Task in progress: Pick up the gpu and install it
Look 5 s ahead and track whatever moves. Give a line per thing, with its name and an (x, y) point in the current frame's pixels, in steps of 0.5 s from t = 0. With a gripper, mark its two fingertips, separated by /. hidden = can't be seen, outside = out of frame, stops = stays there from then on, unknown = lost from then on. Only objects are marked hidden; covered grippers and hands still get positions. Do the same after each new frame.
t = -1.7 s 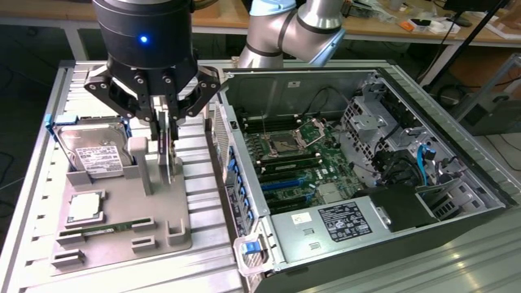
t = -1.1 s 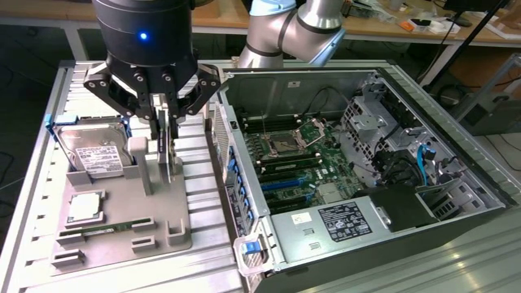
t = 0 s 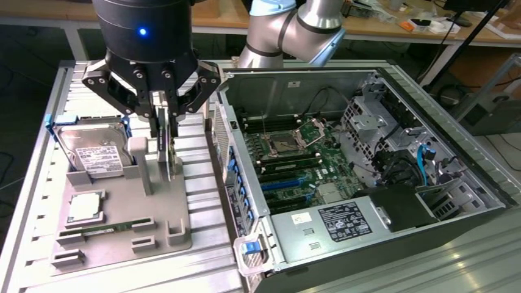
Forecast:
graphics card: (165, 137) (165, 136) (164, 134) (164, 133) (164, 132) (164, 130) (164, 129) (164, 128) stops
gripper: (172, 132)/(158, 132) (171, 130)/(157, 131) (171, 129)/(157, 130) (171, 128)/(157, 128) (171, 127)/(157, 127) (171, 125)/(157, 126) (171, 124)/(157, 125) (171, 123)/(156, 123) stops

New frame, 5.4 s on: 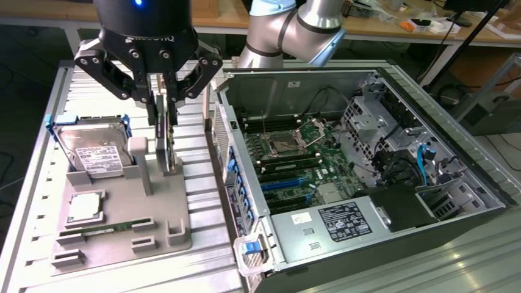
graphics card: (164, 125) (167, 124) (170, 123) (173, 123) (177, 122) (182, 122) (188, 121) (193, 121) (200, 120) stops
gripper: (171, 119)/(156, 120) (173, 119)/(158, 120) (176, 119)/(162, 120) (180, 119)/(166, 119) (184, 118)/(170, 119) (188, 118)/(174, 119) (193, 118)/(179, 118) (199, 117)/(185, 118) (205, 117)/(191, 117) stops

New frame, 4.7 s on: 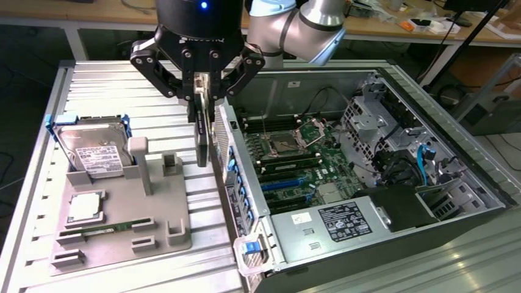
graphics card: (203, 120) (203, 120) (204, 120) (208, 119) (212, 119) (216, 119) (220, 119) (224, 118) (228, 118) (232, 118) (236, 117)
gripper: (207, 116)/(194, 117) (207, 116)/(194, 117) (208, 116)/(194, 117) (212, 116)/(198, 117) (216, 116)/(203, 116) (220, 115)/(207, 116) (224, 115)/(211, 116) (228, 115)/(215, 115) (232, 114)/(219, 115) (236, 114)/(223, 115) (240, 114)/(227, 114)

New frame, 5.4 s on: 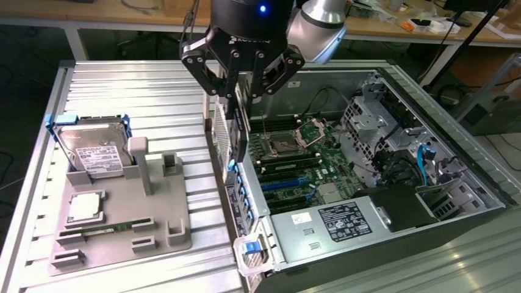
graphics card: (239, 117) (243, 117) (247, 116) (250, 115) (254, 115) (258, 114) (261, 114) (266, 114) (276, 113) (285, 112) (294, 111)
gripper: (243, 114)/(230, 114) (247, 113)/(234, 114) (251, 113)/(238, 114) (254, 113)/(242, 113) (259, 112)/(246, 113) (262, 112)/(250, 113) (266, 112)/(254, 112) (269, 112)/(258, 112) (278, 111)/(266, 111) (292, 110)/(280, 110) (299, 109)/(288, 110)

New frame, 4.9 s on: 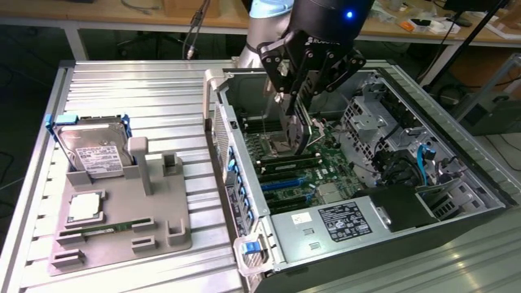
graphics card: (293, 112) (297, 111) (301, 111) (304, 110) (308, 110) (311, 109) (315, 109) (318, 109) (322, 108) (325, 108) (329, 107)
gripper: (298, 109)/(287, 110) (302, 109)/(291, 109) (306, 109)/(296, 109) (310, 108)/(299, 109) (314, 108)/(303, 108) (317, 108)/(307, 108) (321, 107)/(311, 108) (325, 107)/(314, 108) (328, 107)/(318, 107) (332, 107)/(322, 107) (336, 106)/(326, 107)

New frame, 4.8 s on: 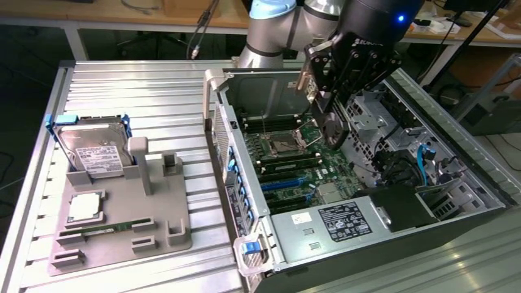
graphics card: (328, 107) (331, 107) (334, 106) (337, 106) (341, 106) (344, 105) (348, 105) (350, 104) stops
gripper: (335, 106)/(324, 107) (338, 106)/(328, 106) (342, 106)/(332, 106) (346, 105)/(336, 106) (350, 105)/(340, 105) (354, 105)/(344, 105) (358, 105)/(349, 105) (361, 104)/(352, 105) stops

